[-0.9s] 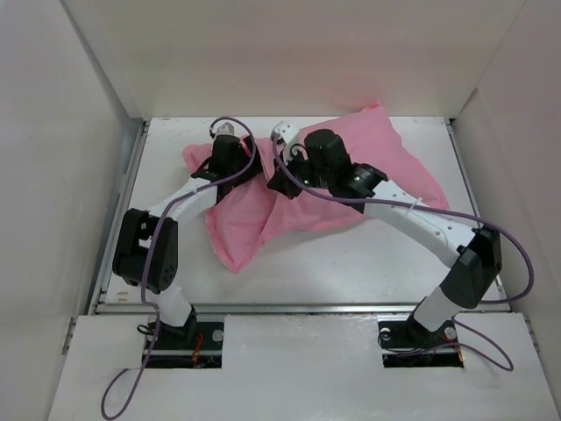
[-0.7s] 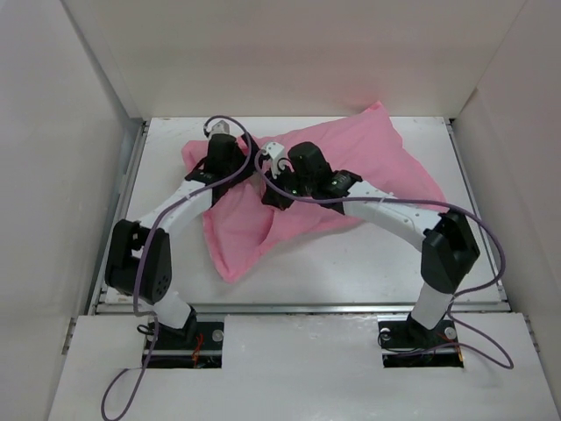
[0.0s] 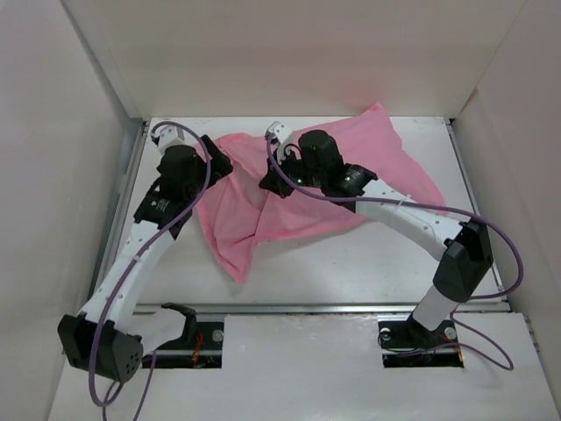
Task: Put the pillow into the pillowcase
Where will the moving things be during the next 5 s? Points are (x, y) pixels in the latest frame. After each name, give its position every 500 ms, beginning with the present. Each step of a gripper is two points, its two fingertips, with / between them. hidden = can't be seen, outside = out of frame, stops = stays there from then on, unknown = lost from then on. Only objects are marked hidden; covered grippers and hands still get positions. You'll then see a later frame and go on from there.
pink satin pillowcase: (316, 183) (310, 186) (308, 187) (308, 187) (308, 187) (308, 188) (312, 189) (294, 218) (283, 227) (280, 234) (281, 234)
white pillow: (317, 182) (313, 185) (312, 185) (311, 185) (311, 185) (311, 186) hidden (294, 221) (289, 223) (287, 229) (292, 229)
robot's left gripper: (199, 174)/(228, 158) (235, 181)/(237, 180) (225, 197)/(226, 196) (220, 198)/(225, 196) (231, 196)/(232, 195) (229, 185)/(230, 184) (250, 195)/(275, 192) (197, 203)/(229, 189) (176, 210)/(205, 189) (179, 213)/(208, 191) (217, 212)/(218, 212)
robot's right gripper: (258, 185)/(258, 185) (250, 189)/(250, 189) (251, 189)/(251, 189) (250, 193)/(250, 193) (251, 194)/(251, 194) (252, 193)/(252, 193) (253, 185)/(253, 185) (235, 192)/(235, 192) (223, 234)/(223, 234) (243, 264)/(241, 235) (306, 160)/(331, 153)

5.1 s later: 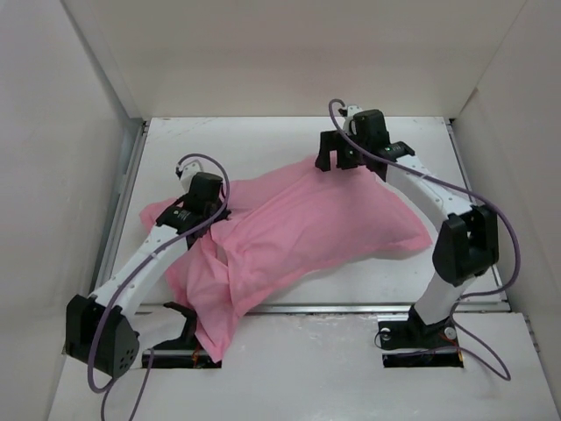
pink satin pillowcase: (282, 234) (294, 215) (315, 195) (309, 200) (309, 200) (310, 197) (317, 169) (332, 110) (309, 174) (313, 176) (316, 177)
white pillow: (294, 229) (305, 210) (319, 192) (314, 196) (314, 196) (314, 193) (317, 182) hidden hidden hidden hidden
robot's left gripper: (221, 211)/(222, 210) (243, 144)/(244, 144) (244, 148)/(246, 147) (202, 138)/(230, 126) (180, 171)/(204, 156) (207, 168)/(207, 168) (200, 86)/(201, 85) (174, 151)/(198, 136) (139, 170)/(163, 145) (162, 172)/(186, 151) (167, 171)/(194, 152)
robot's right gripper: (315, 164)/(340, 160) (350, 148)/(350, 148) (364, 147)/(368, 148) (373, 126)/(401, 129) (386, 118)/(411, 126) (378, 132)/(400, 141) (386, 88)/(386, 88) (407, 97)/(421, 98) (428, 124)/(458, 135) (399, 135)/(423, 144) (404, 136)/(429, 145)

